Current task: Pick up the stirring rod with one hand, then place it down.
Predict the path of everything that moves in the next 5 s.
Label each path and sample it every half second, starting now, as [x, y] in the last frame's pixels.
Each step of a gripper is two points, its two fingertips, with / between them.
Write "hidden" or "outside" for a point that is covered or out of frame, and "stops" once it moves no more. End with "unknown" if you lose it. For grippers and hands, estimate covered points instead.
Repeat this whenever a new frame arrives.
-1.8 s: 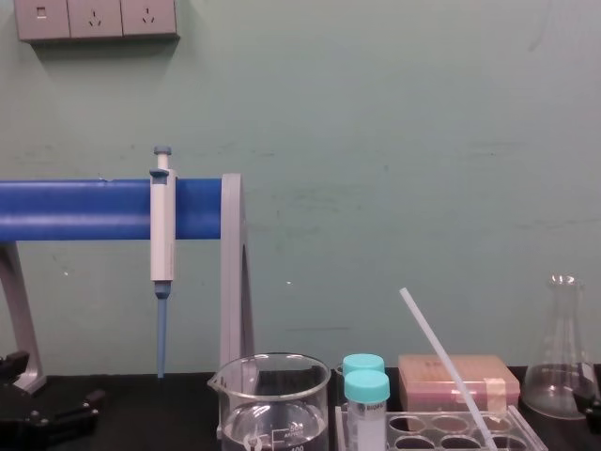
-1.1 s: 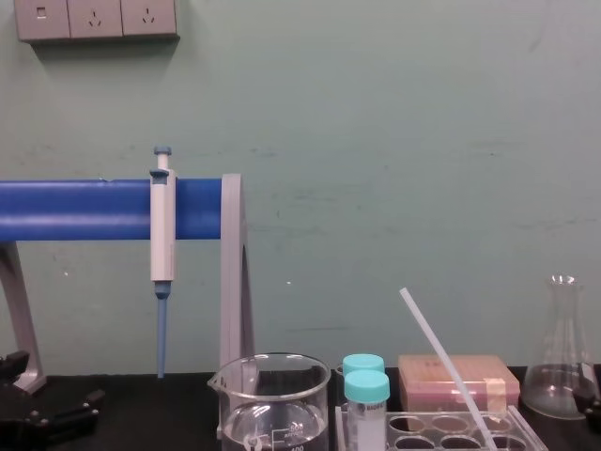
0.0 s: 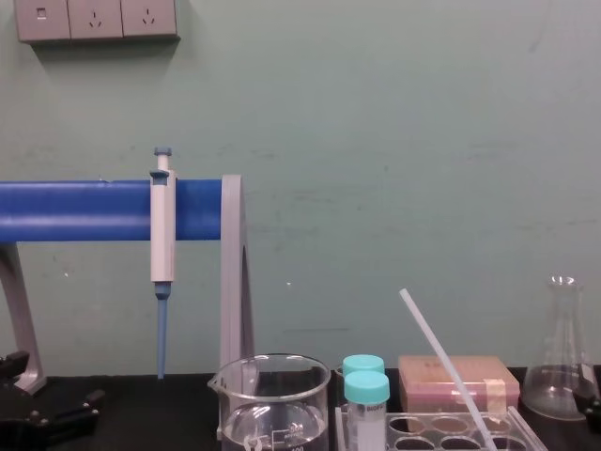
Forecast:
right black gripper: [579, 397]/[599, 362] [579, 397]/[599, 362] [536, 368]/[570, 330] [492, 340]/[538, 299] [450, 329]/[498, 290] [411, 332]/[452, 296] [396, 339]/[435, 305] [393, 348]/[431, 314] [396, 343]/[427, 316] [406, 336]/[420, 322] [411, 331]/[418, 324]

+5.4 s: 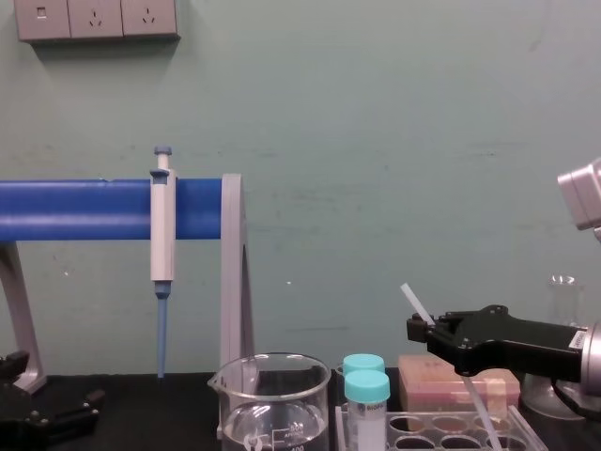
white stirring rod: [464, 378] [462, 336] [488, 314] [513, 293] [539, 271] [541, 276] stops
right black gripper: [411, 329]/[418, 322] [408, 280]/[416, 272] [440, 253]/[450, 246] [472, 225]/[483, 219] [504, 198]/[516, 193] [505, 205]/[518, 199] [506, 210]/[518, 204] stops

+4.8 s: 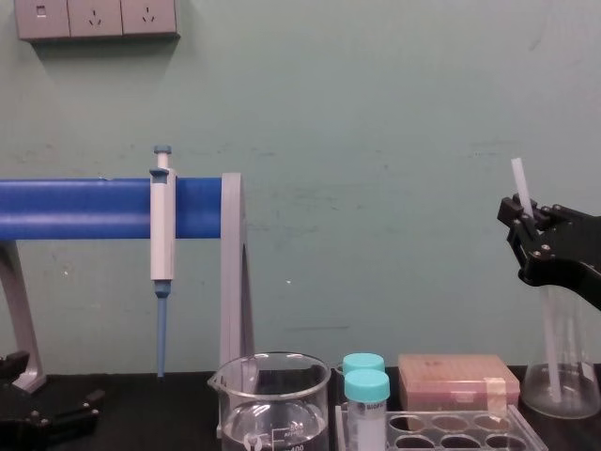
white stirring rod: [542, 281] [542, 281] [542, 281] [534, 282] [524, 283] [505, 292] [481, 306] [468, 320] [466, 337] [464, 351] [464, 365]
right black gripper: [506, 210]/[518, 204] [506, 210]/[518, 204] [506, 210]/[518, 204] [498, 211]/[510, 205] [488, 213]/[500, 207] [468, 224]/[480, 218] [443, 239]/[455, 234] [429, 253]/[440, 248] [427, 270]/[438, 264] [423, 287]/[435, 280] [423, 301]/[434, 296]

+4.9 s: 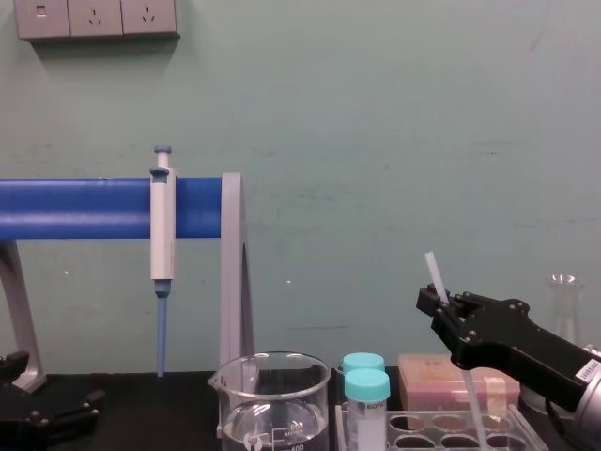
white stirring rod: [464, 363] [467, 374] [464, 377] [461, 380] stops
right black gripper: [423, 299]/[434, 293] [425, 312]/[437, 306] [418, 314]/[440, 303] [410, 316]/[444, 299] [403, 319]/[448, 295] [410, 298]/[463, 272] [458, 273]/[524, 255] [499, 283]/[571, 273] [517, 318]/[591, 313] [520, 325]/[594, 321] [519, 324]/[593, 320]

